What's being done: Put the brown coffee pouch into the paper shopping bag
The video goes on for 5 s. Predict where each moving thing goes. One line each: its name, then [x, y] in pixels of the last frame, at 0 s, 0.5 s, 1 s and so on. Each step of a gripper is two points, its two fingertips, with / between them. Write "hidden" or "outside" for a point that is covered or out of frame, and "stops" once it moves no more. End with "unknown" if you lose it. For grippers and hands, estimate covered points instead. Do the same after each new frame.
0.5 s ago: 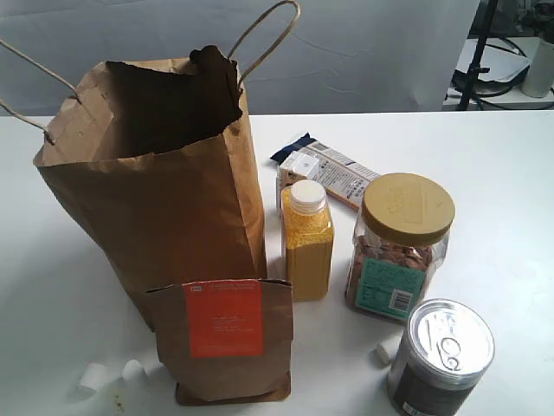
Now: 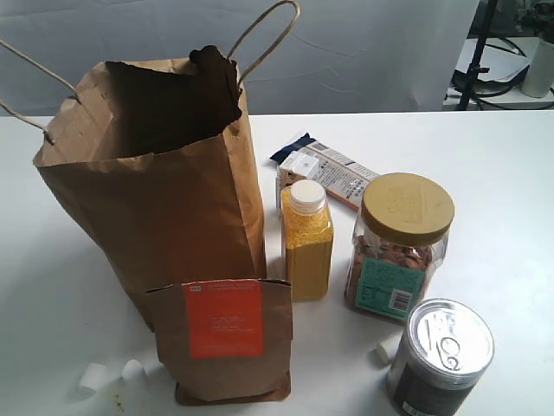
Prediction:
brown coffee pouch with red label: [224, 341] [224, 341] [224, 341] [225, 339] [235, 331] [158, 158] [151, 9] [162, 93] [169, 144] hidden hidden
brown paper shopping bag: [164, 187] [164, 187] [164, 187] [156, 188] [162, 187] [164, 187] [164, 187] [164, 187] [168, 189] [177, 194] [179, 196]
robot's right gripper: outside [451, 100]/[451, 100] [245, 272]/[272, 220] [225, 341]/[251, 299] [234, 315]/[239, 309] [169, 136]/[176, 130] outside [133, 56]/[139, 53] [115, 33]/[148, 17] outside [339, 42]/[339, 42]

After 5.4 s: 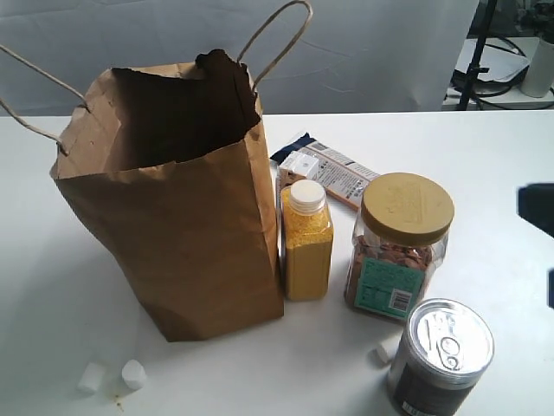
robot's right gripper: [521, 201]/[521, 201] outside outside outside outside outside outside stops

